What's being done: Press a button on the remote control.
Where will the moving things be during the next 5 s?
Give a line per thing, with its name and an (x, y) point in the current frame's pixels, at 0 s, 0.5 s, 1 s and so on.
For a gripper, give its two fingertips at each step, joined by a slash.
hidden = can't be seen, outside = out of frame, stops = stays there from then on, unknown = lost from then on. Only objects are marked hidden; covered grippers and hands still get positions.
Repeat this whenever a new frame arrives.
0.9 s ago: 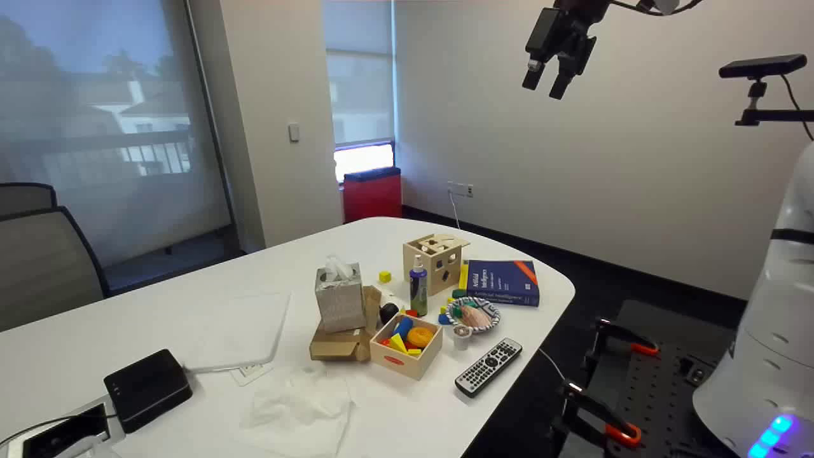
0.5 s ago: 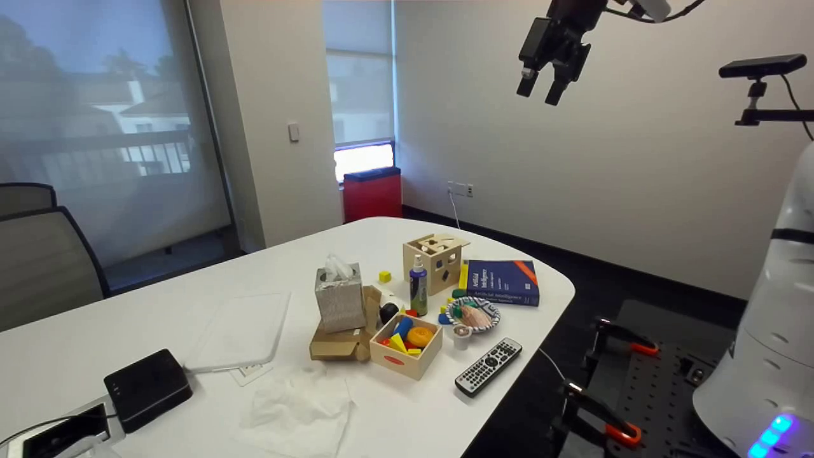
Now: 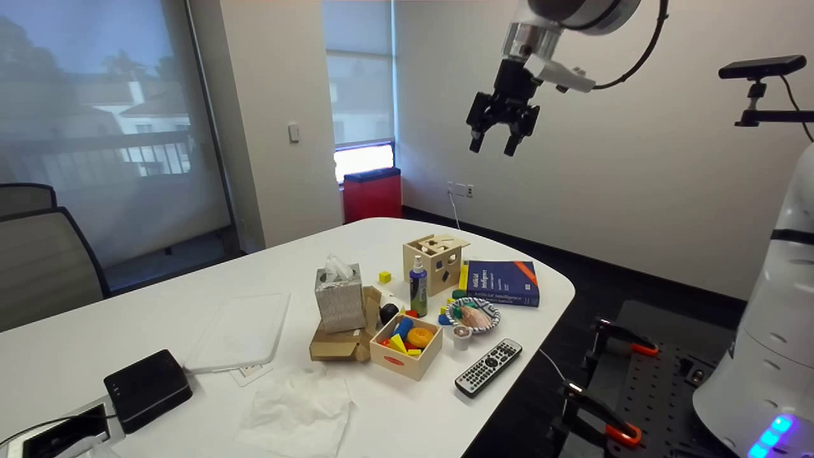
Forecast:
gripper: (507, 153)/(476, 150) (489, 229)/(455, 227) (493, 268)/(457, 264) (496, 304)/(458, 295) (510, 329)/(471, 318) (506, 345)/(483, 338) (494, 346)/(493, 346) (493, 351)/(493, 351) (494, 356)/(494, 356) stops

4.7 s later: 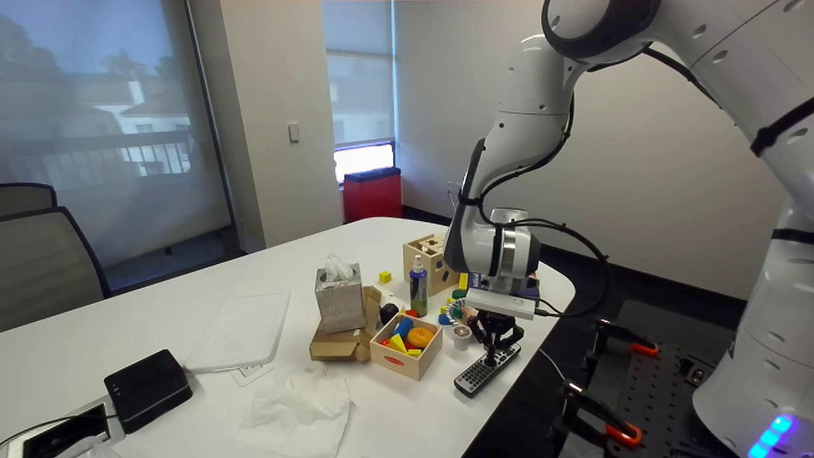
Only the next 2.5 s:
gripper: (492, 360)/(492, 360) (492, 360)/(492, 360) (492, 360)/(492, 360) (484, 352)/(484, 352) (478, 327)/(470, 326) (487, 300)/(457, 294)

